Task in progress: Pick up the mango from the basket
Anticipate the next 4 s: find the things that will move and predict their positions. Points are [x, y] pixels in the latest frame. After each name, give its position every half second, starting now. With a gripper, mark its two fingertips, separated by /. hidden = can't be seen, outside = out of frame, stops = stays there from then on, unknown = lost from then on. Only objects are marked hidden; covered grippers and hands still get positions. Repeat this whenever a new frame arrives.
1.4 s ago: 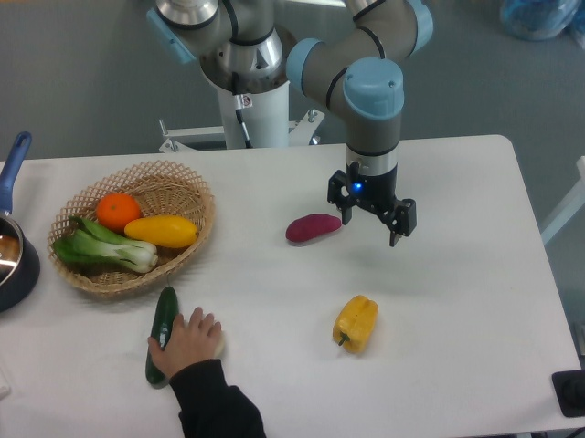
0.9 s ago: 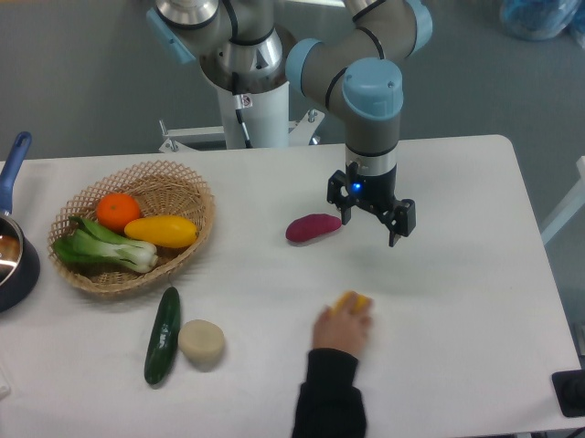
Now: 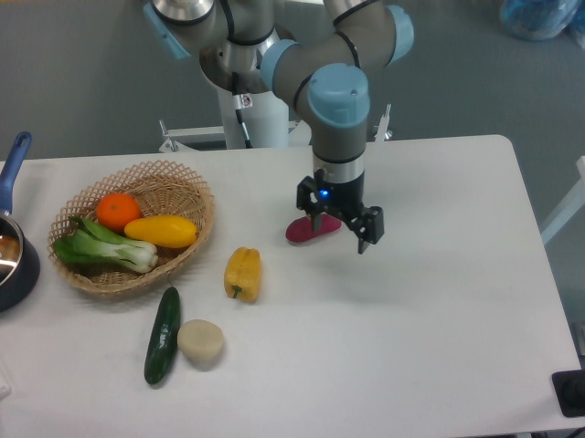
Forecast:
yellow mango: [161, 231] [161, 231] [161, 231] [161, 231] [161, 231] [167, 230] [172, 228] [196, 229] [285, 235]
gripper: [373, 246]/[328, 227] [295, 248]/[257, 222] [208, 259]/[182, 226] [186, 244]/[166, 209] [176, 246]/[160, 209] [182, 251]/[168, 221] [181, 246]/[172, 227] [198, 242]/[185, 224] [300, 242]/[281, 228]

